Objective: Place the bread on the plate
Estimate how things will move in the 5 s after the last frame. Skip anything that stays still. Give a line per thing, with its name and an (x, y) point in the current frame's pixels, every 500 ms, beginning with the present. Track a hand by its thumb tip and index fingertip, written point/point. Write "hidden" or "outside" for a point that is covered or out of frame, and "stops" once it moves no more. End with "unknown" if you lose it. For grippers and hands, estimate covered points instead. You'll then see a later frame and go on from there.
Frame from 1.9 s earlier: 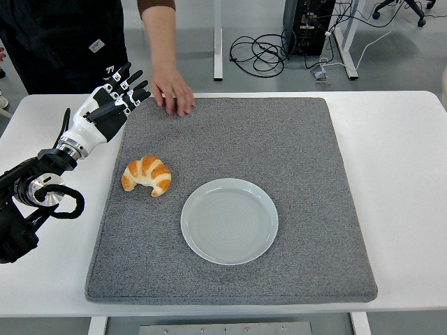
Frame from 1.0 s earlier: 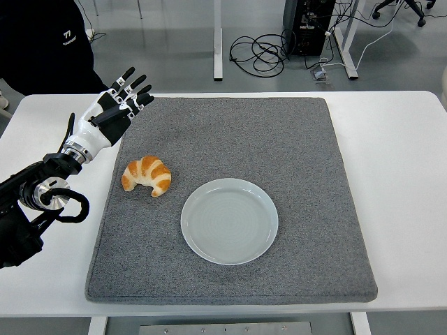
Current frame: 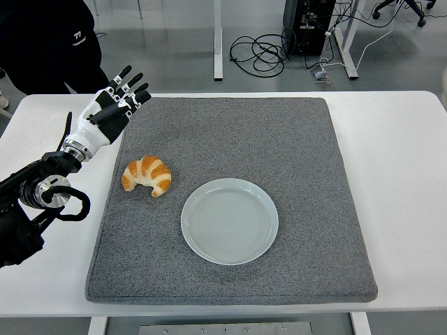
five-fingered robot hand: (150, 96)/(131, 66) (151, 89)/(137, 55) (136, 76)/(130, 31) (110, 95)/(121, 31) (107, 138)/(132, 72) (124, 174)/(149, 113) (140, 189)/(161, 128) (142, 195)/(164, 136) (153, 192)/(170, 136) (154, 191)/(175, 136) (154, 190)/(176, 138)

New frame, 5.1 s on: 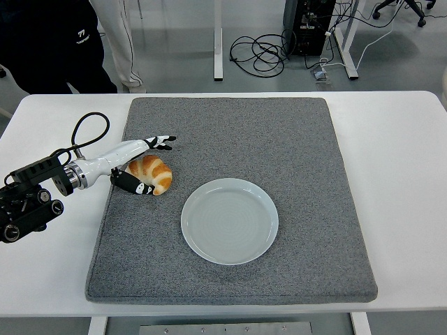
croissant: (148, 173) (150, 164) (158, 144) (176, 86) (233, 96) (245, 153) (238, 195) (236, 209) (235, 216) stops
five-fingered robot hand: (154, 190)/(176, 138) (159, 176)/(173, 155) (166, 156)/(180, 135) (184, 101)/(202, 78) (242, 110)/(261, 87) (252, 169)/(273, 149) (244, 211)/(265, 193) (242, 224)/(263, 206) (241, 230)/(262, 212) (241, 229)/(264, 206) (238, 234)/(267, 193)

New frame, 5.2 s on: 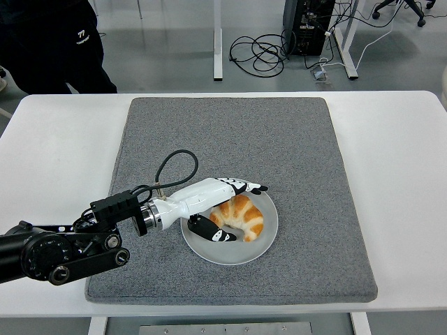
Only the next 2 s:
five-fingered robot hand: (236, 238)/(267, 188) (232, 196)/(253, 133) (198, 115)/(195, 56) (172, 79)/(157, 35) (166, 78)/(149, 47)

